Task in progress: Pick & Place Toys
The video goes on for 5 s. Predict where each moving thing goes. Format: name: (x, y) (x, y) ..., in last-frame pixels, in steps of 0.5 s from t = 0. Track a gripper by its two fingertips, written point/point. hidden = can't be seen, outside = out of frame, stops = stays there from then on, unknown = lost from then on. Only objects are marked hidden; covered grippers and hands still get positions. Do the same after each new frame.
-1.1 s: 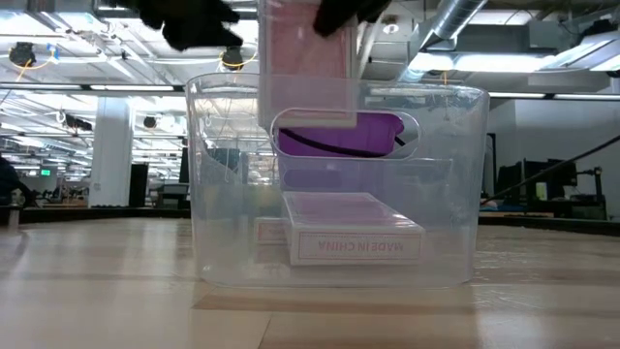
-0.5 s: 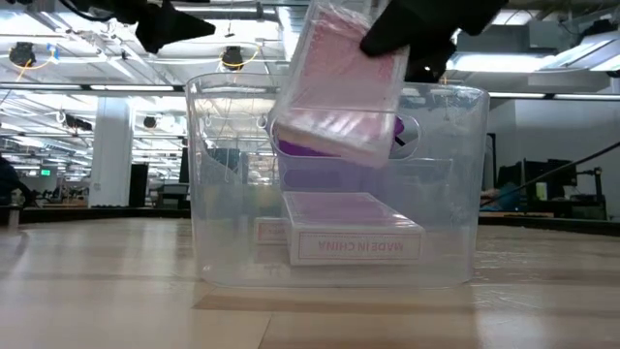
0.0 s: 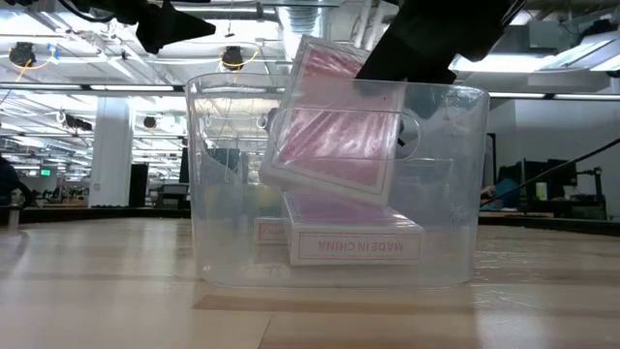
red playing card box: (334, 122) (353, 194) (354, 203) stops
robot's left gripper: (215, 29)/outside (215, 28)/outside (216, 25)/outside (217, 19)/outside (201, 43)/(200, 42) (163, 46)/(163, 46) (133, 62)/(133, 62) (142, 73)/(141, 72) (147, 90)/(146, 89) (147, 105)/(145, 105) (147, 108)/(145, 107)
robot's right gripper: (363, 85)/(360, 98) (366, 77)/(360, 103) outside outside (518, 49)/(516, 54) (509, 33)/(509, 33) (537, 26)/(537, 26) (529, 87)/(529, 87) (487, 75)/(487, 75) (457, 97)/(457, 97) (472, 98)/(472, 98)

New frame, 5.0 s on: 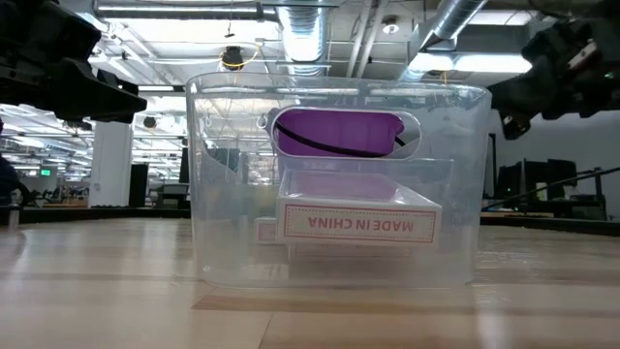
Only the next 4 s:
robot's right gripper: (472, 98)/(472, 98) (507, 78)/(507, 78) (502, 95)/(502, 95) stops

